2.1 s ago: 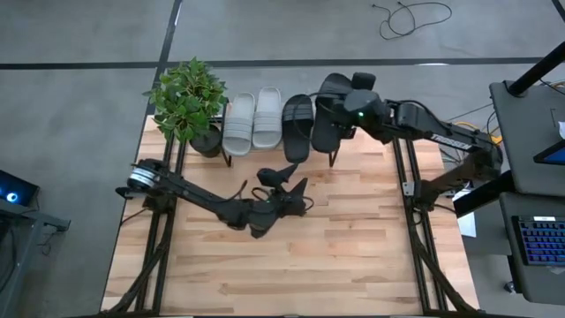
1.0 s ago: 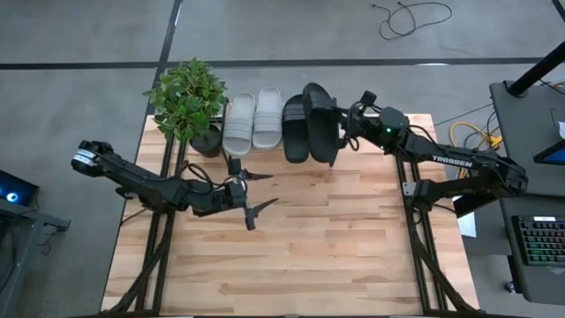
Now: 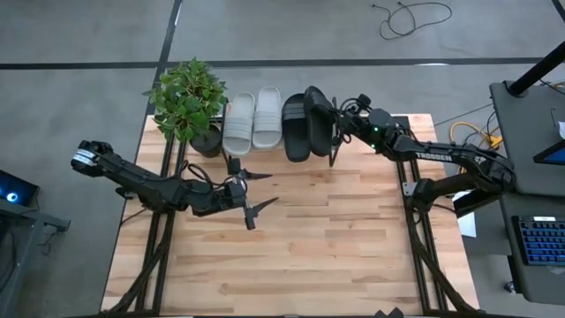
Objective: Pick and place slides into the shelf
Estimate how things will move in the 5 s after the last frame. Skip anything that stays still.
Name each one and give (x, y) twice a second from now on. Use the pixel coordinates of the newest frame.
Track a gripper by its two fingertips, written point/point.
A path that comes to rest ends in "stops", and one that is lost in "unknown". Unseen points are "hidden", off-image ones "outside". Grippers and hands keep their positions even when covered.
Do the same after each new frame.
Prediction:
black slide sandal: (319, 121) (327, 119) (333, 119) (330, 121) (326, 121) (326, 121) (327, 122) (326, 124) (324, 125) stops
robot's right gripper: (329, 108)/(329, 108) (337, 105)/(337, 105) (342, 107)/(342, 107) (337, 108)/(337, 108) (328, 107)/(328, 107) (334, 107)/(334, 106) (328, 107)/(328, 107) (324, 110)/(324, 110) stops

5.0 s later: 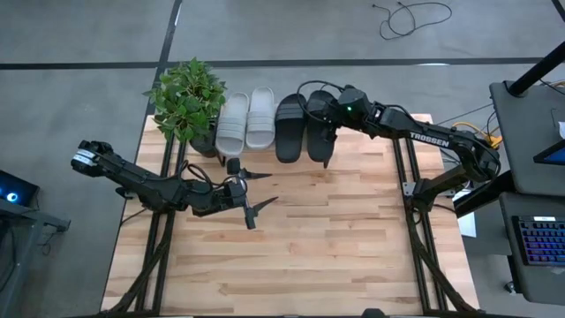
robot's right gripper: (321, 112)/(321, 112) (322, 108)/(322, 108) (322, 108)/(322, 108) (322, 103)/(322, 103) (326, 103)/(326, 103) (332, 104)/(332, 104) (329, 106)/(329, 106) (332, 106)/(332, 106) (324, 109)/(324, 109) (324, 103)/(324, 103) (322, 102)/(322, 102)

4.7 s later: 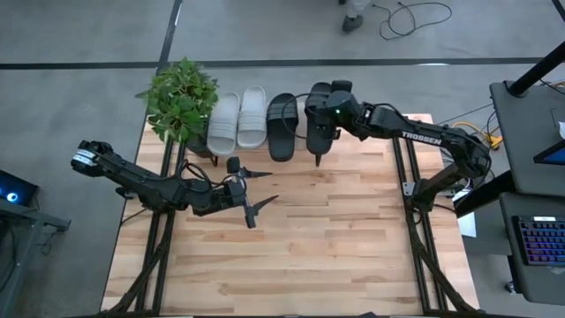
robot's left gripper: (272, 174)/(278, 194) (272, 174)/(278, 194) (272, 174)/(278, 194) (272, 174)/(278, 194) (272, 174)/(278, 194) (270, 173)/(276, 194) (249, 187)/(252, 210) (220, 155)/(230, 174) (207, 143)/(220, 159) (202, 139)/(216, 154) (202, 138)/(216, 154)
robot's right gripper: (323, 102)/(323, 102) (318, 104)/(318, 104) (310, 104)/(310, 104) (311, 106)/(312, 104) (314, 109)/(315, 102) (299, 132)/(299, 124) (287, 124)/(287, 117) (274, 127)/(274, 118) (257, 127)/(256, 118) (253, 125)/(252, 115) (253, 133)/(252, 123)

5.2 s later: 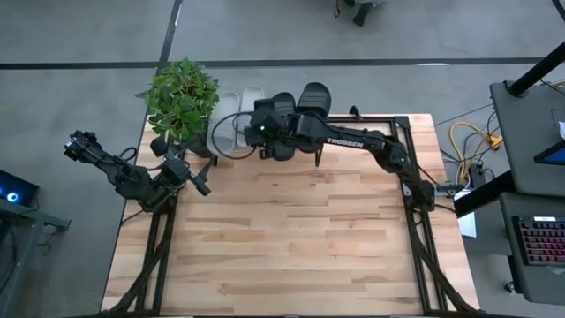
robot's right gripper: (253, 131)/(252, 121) (253, 129)/(252, 119) (250, 134)/(249, 125) (248, 134)/(247, 125) (251, 135)/(250, 126) (252, 127)/(252, 121) (251, 125)/(251, 125) (251, 124)/(251, 124) (252, 128)/(252, 128) (252, 133)/(252, 132) (250, 139)/(250, 136)

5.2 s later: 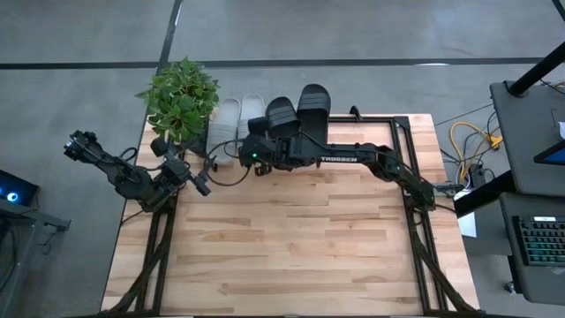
robot's right gripper: (250, 142)/(249, 135) (265, 134)/(265, 123) (279, 131)/(278, 123) (279, 123)/(278, 117) (276, 118)/(276, 118) (275, 119)/(276, 118) (273, 124)/(276, 113) (290, 116)/(292, 103) (301, 117)/(300, 104) (307, 109)/(306, 97) (308, 106)/(308, 104)

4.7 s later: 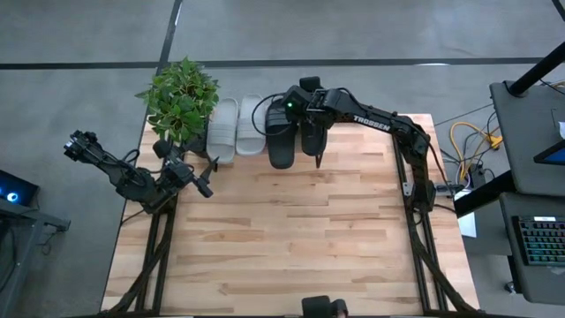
black slide sandal: (313, 120) (313, 120) (307, 122) (302, 124) (301, 124) (300, 126) (299, 127) (298, 129) stops
black slide sandal: (281, 133) (281, 134) (275, 136) (271, 139) stops
white slide sandal: (252, 125) (251, 125) (245, 127) (241, 129) stops
white slide sandal: (222, 131) (222, 131) (217, 133) (212, 134) stops
black shoe rack: (266, 134) (266, 134) (260, 137) (256, 139) stops
green potted plant: (181, 106) (181, 106) (175, 107) (169, 107) stops
robot's right gripper: (308, 108)/(307, 99) (307, 105)/(307, 105) (302, 108)/(302, 108) (297, 109)/(297, 109) (299, 106)/(299, 105) (300, 108)/(300, 108) (295, 107)/(295, 106) (300, 111)/(300, 111) (300, 112)/(300, 112) (299, 114)/(300, 113) (300, 116)/(305, 107)

